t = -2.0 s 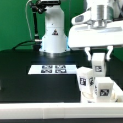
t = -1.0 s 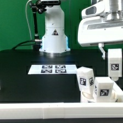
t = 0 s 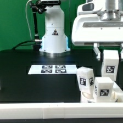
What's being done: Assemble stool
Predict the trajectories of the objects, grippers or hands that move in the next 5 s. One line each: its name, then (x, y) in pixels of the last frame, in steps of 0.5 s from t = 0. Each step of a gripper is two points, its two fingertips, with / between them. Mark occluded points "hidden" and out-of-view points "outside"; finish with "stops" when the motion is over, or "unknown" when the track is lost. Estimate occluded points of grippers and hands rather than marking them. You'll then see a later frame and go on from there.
white stool leg: (110, 66) (111, 65) (115, 70) (113, 71) (111, 74) (111, 77) (111, 77) (109, 78) stops
gripper: (104, 60)/(117, 60) (106, 64)/(119, 65) (109, 64)/(122, 64) (106, 65)/(119, 66) (105, 67)/(118, 68) (106, 71)/(118, 72) (105, 71)/(118, 72) (100, 69)/outside (95, 60)/(120, 60) (94, 62)/(120, 61) (95, 64)/(119, 63)

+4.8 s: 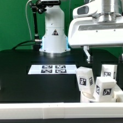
white stool leg: (109, 78) (109, 78) (109, 78) (109, 78) (109, 78) (109, 78) (109, 78) (109, 78) (110, 77) (109, 78) (104, 78)
white stool leg: (86, 81) (86, 81) (86, 81) (86, 81) (86, 81) (86, 81) (86, 81) (85, 79) (85, 77) (88, 76) (88, 75)
white stool leg: (105, 90) (105, 90) (105, 90) (105, 90) (105, 90) (105, 90) (105, 90) (98, 87) (91, 86) (85, 83) (76, 80)
round white stool seat: (99, 98) (99, 98) (99, 98) (99, 98) (99, 98) (99, 98) (99, 98) (96, 96) (94, 95) (92, 94) (87, 92)
gripper: (94, 63)/(119, 63) (92, 63)/(116, 63) (97, 66)/(120, 66) (97, 66)/(120, 67) (98, 69)/(120, 69) (102, 69)/(114, 69) (103, 69)/(114, 69) (102, 69)/(110, 70) (104, 68)/(108, 70) (106, 68)/(106, 70) (105, 70)/(100, 69)

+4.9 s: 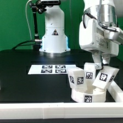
white stool leg: (105, 79) (96, 76) (88, 74) (79, 72) (77, 72) (76, 72) stops
white stool leg: (90, 76) (79, 75) (67, 73) (56, 72) (55, 72) stops
white stool leg: (77, 80) (70, 80) (62, 79) (54, 79) (53, 79) stops
round white stool seat: (89, 92) (80, 91) (71, 89) (63, 88) (61, 89) (60, 89) stops
gripper: (105, 70)/(101, 69) (94, 73)/(85, 71) (71, 77)/(65, 75) (64, 79)/(60, 77) (62, 74)/(58, 71) (61, 59)/(57, 53) (55, 61)/(58, 56) (52, 61)/(67, 58) (51, 60)/(70, 59) (53, 59)/(72, 57) (55, 59)/(76, 56)

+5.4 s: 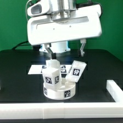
white stool leg: (76, 72) (76, 72) (76, 72) (76, 72) (76, 72) (76, 72) (76, 72) (75, 72) (75, 72) (73, 72) (72, 72)
white stool leg: (54, 71) (54, 71) (54, 71) (54, 71) (54, 71) (54, 71) (54, 71) (54, 71) (55, 71) (60, 69) (66, 68)
white stool leg: (52, 79) (52, 79) (52, 79) (52, 79) (52, 79) (52, 79) (52, 79) (52, 79) (50, 78) (48, 74) (49, 72)
round white stool seat: (60, 89) (60, 89) (60, 89) (60, 89) (60, 89) (60, 89) (59, 89) (59, 89) (59, 88) (59, 85) (61, 84)
gripper: (55, 59)/(78, 57) (53, 59)/(75, 58) (58, 57)/(75, 57) (64, 56)/(71, 56) (73, 59)/(70, 57) (78, 62)/(75, 60) (76, 65)/(74, 62) (75, 65)/(74, 63) (74, 65)/(74, 63) (69, 65)/(74, 63) (67, 64)/(76, 64)

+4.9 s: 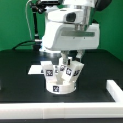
white stool leg: (72, 72) (69, 72) (71, 73) (71, 74) (72, 74) (73, 74) stops
white stool leg: (65, 68) (69, 68) (72, 68) (73, 68) (75, 69) (77, 69) (80, 69) stops
white stool leg: (49, 72) (50, 70) (53, 71) (55, 72) (56, 72) (58, 72) (59, 72) stops
round white stool seat: (61, 84) (62, 83) (65, 84) (67, 84) (69, 84) (70, 85) (72, 85) stops
gripper: (68, 64)/(76, 64) (63, 65)/(73, 64) (66, 65)/(77, 66) (67, 65)/(78, 66) (73, 65)/(81, 66) (73, 65)/(78, 66) (74, 61)/(85, 61) (72, 59)/(88, 59) (70, 60)/(92, 59) (69, 60)/(90, 59) (72, 60)/(86, 58)

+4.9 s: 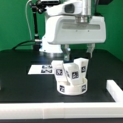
white stool leg: (73, 74) (73, 74) (73, 74) (73, 74) (73, 74) (73, 74) (73, 74) (73, 74) (76, 74) (78, 74) (78, 75)
white stool leg: (80, 69) (80, 69) (80, 69) (80, 69) (80, 69) (81, 70) (83, 71) (88, 72) (92, 74) (96, 76) (98, 77)
white stool leg: (59, 72) (59, 72) (59, 72) (59, 72) (59, 72) (60, 72) (61, 72) (67, 71) (75, 70) (83, 71) (85, 71)
round white stool seat: (72, 85) (72, 85) (72, 85) (72, 85) (72, 85) (72, 85) (73, 86) (76, 86) (80, 87) (84, 87) (86, 88)
gripper: (70, 60)/(86, 58) (72, 60)/(81, 58) (78, 62)/(77, 59) (80, 67)/(72, 62) (77, 68)/(73, 65) (76, 68)/(74, 65) (74, 67)/(78, 66) (71, 67)/(79, 67) (71, 67)/(81, 67) (72, 67)/(83, 68) (73, 67)/(83, 69)

